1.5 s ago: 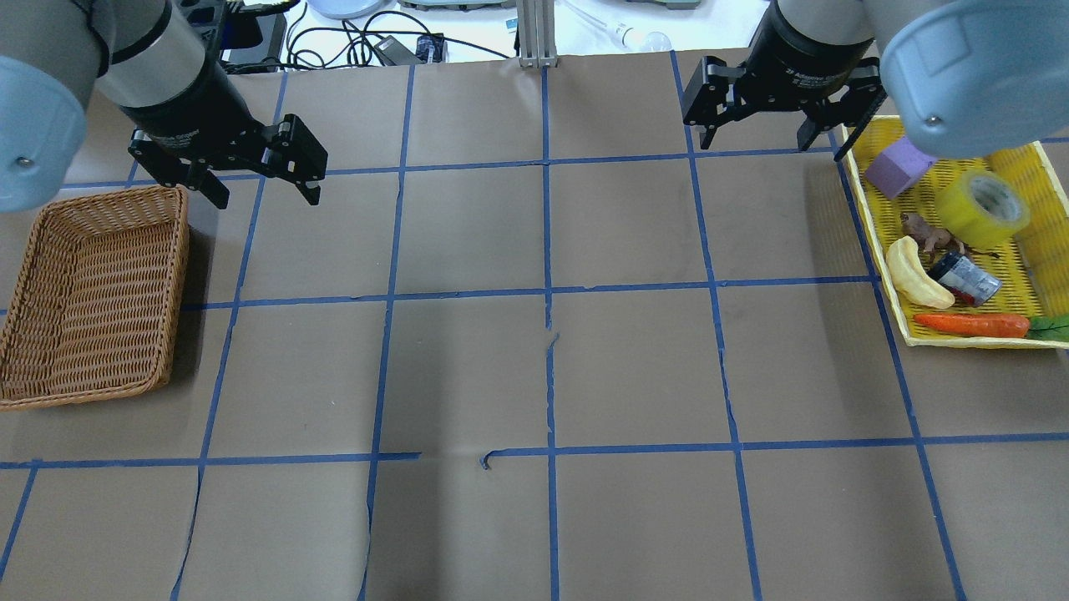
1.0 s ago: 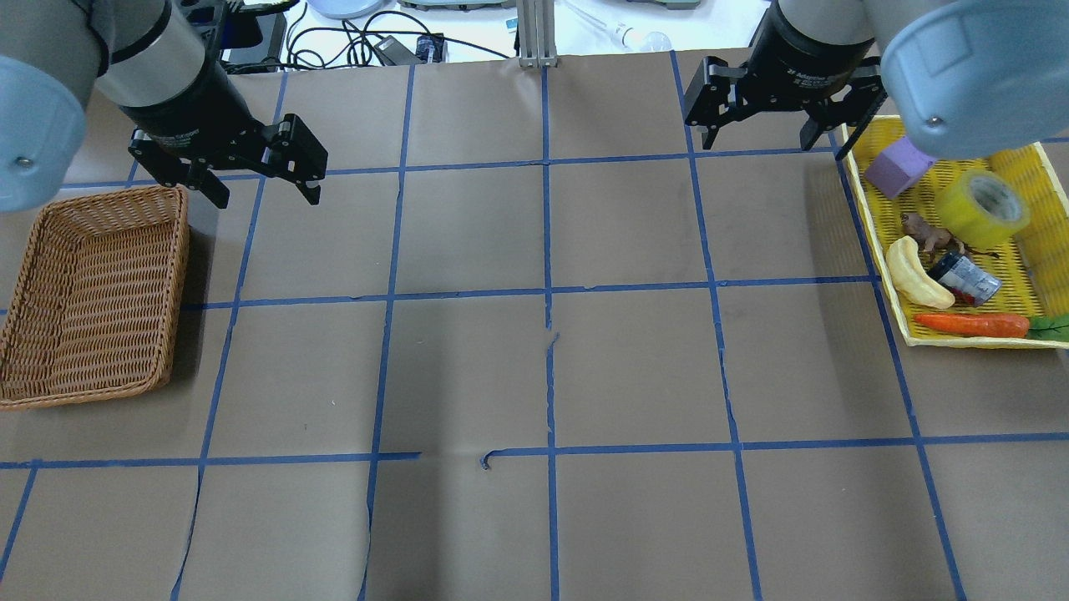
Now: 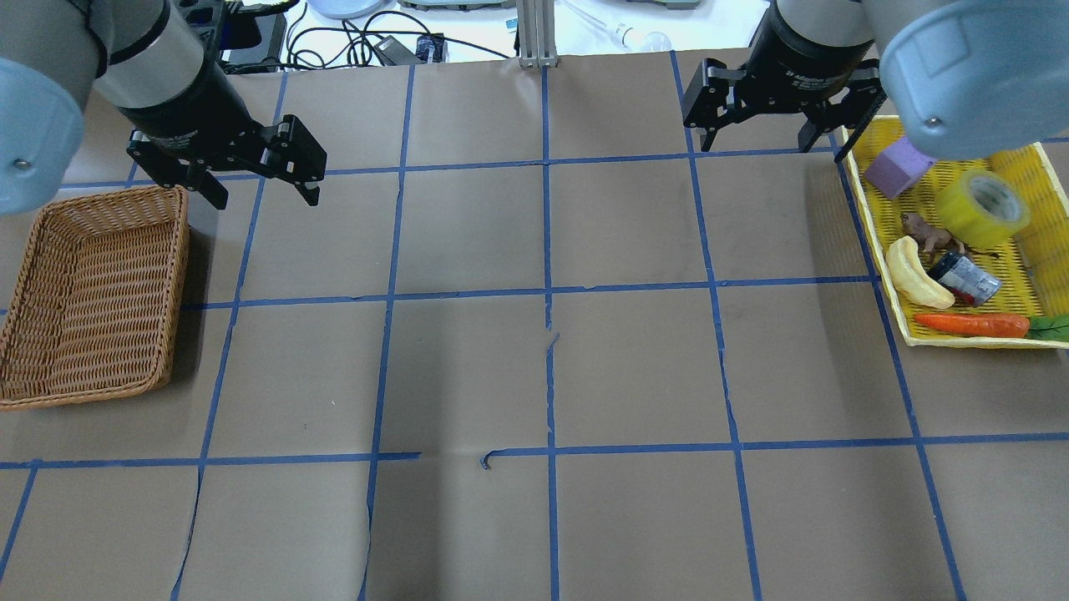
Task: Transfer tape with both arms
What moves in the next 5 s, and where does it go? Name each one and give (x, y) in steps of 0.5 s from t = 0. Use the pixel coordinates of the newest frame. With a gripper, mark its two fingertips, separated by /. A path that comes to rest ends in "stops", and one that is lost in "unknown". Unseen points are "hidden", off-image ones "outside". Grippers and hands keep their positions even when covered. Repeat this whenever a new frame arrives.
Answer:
yellow tape roll: (982, 209) (982, 209) (982, 209) (982, 209) (982, 209) (982, 209) (983, 209) (985, 209) (990, 204) (1015, 143) (899, 109)
robot's right gripper: (708, 143)/(797, 145) (707, 142)/(797, 144) (707, 142)/(797, 144) (708, 142)/(797, 143) (797, 127)/(878, 106) (949, 126)/(1011, 104) (977, 162)/(1026, 153) (950, 203)/(991, 198) (960, 208)/(973, 205) (985, 153)/(997, 149) (866, 103)/(879, 99)

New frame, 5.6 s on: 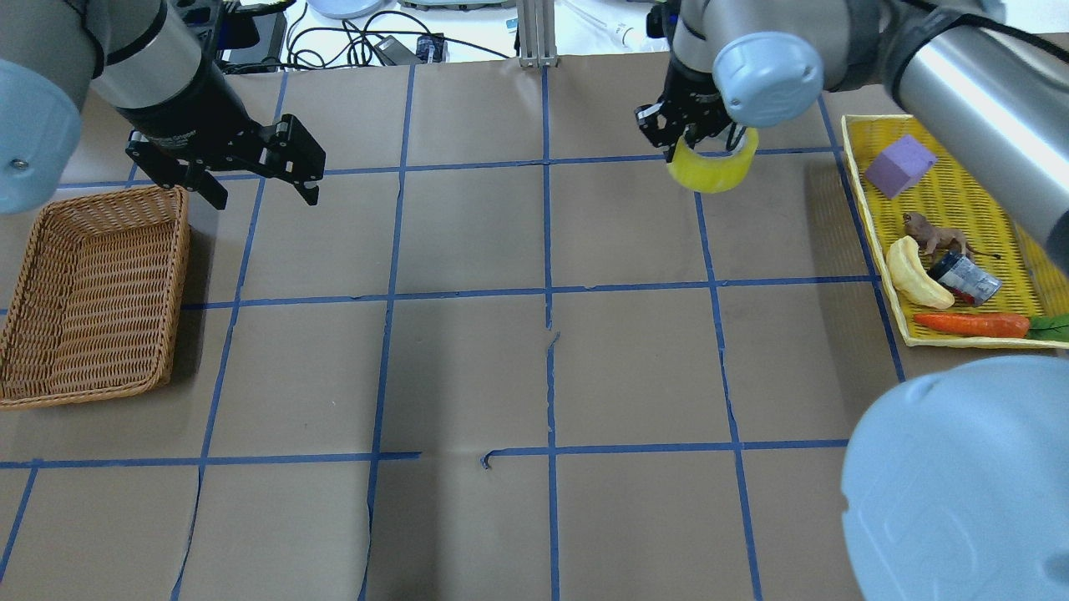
yellow tape roll: (712, 154) (604, 252) (550, 321) hidden (556, 386) stops
robot's left gripper: (228, 203)/(312, 198) (228, 203)/(312, 198) (228, 203)/(311, 198) (228, 202)/(312, 197) (228, 202)/(312, 197) (232, 203)/(316, 197) (266, 216)/(350, 205) (369, 283)/(449, 272) (436, 321)/(506, 313) (477, 362)/(539, 355) (499, 375)/(546, 371)
robot's right gripper: (667, 159)/(681, 156) (556, 249)/(570, 247) (512, 336)/(526, 335) (522, 378)/(536, 378) (508, 374)/(547, 372) (526, 294)/(594, 293) (645, 182)/(724, 172) (691, 116)/(779, 107) (717, 135)/(805, 126) (725, 167)/(813, 154) (737, 147)/(826, 134)

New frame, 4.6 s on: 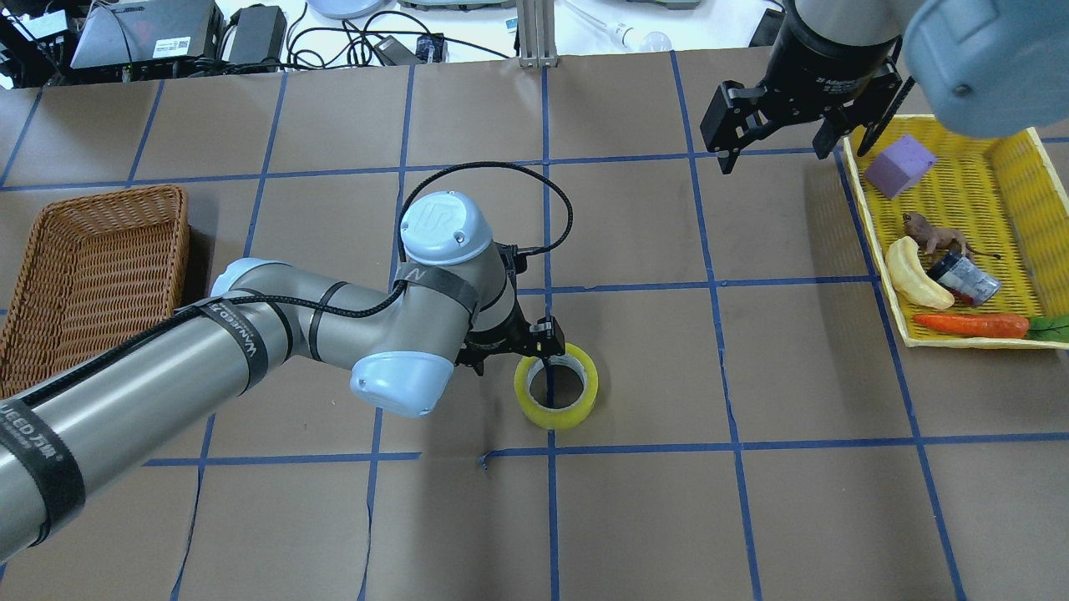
yellow tape roll: (556, 386) (556, 378) (535, 334) (416, 264) (199, 205) (107, 230) (107, 265) (119, 282) stops
robot's left gripper: (484, 368)/(544, 362) (511, 375)/(537, 372) (515, 344)/(529, 342) (385, 252)/(401, 252) (149, 198)/(164, 200) (55, 214)/(68, 217) (54, 249)/(65, 252) (46, 247)/(81, 258) (41, 190)/(100, 203) (152, 178)/(226, 177) (273, 192)/(356, 184)
robot's right gripper: (727, 165)/(814, 152) (745, 140)/(835, 128) stops

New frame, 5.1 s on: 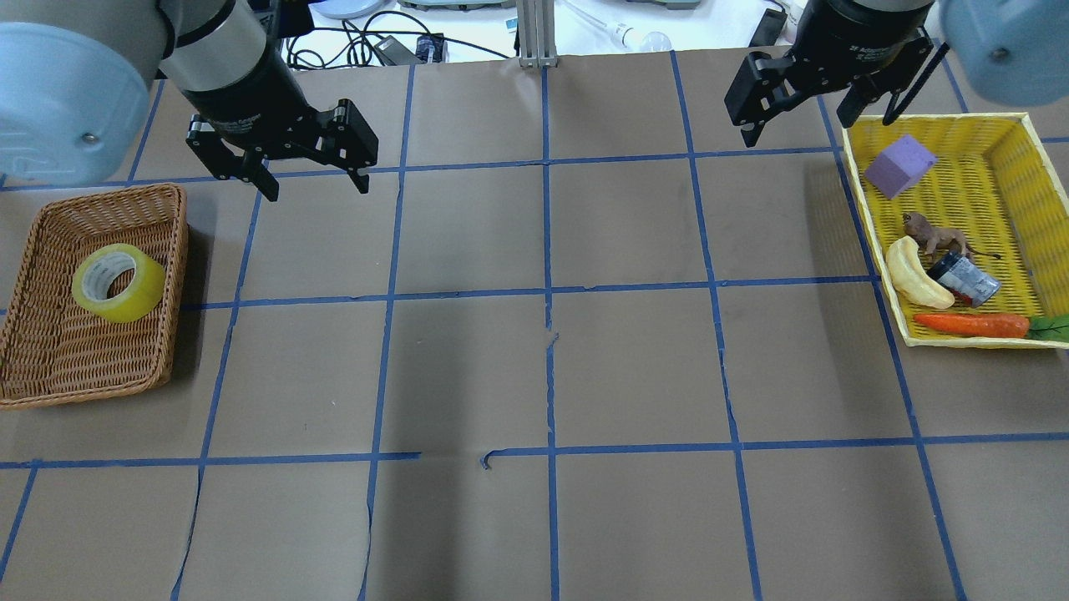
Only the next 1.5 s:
robot's left gripper: (277, 194)/(360, 186) (259, 196)/(344, 191) stops

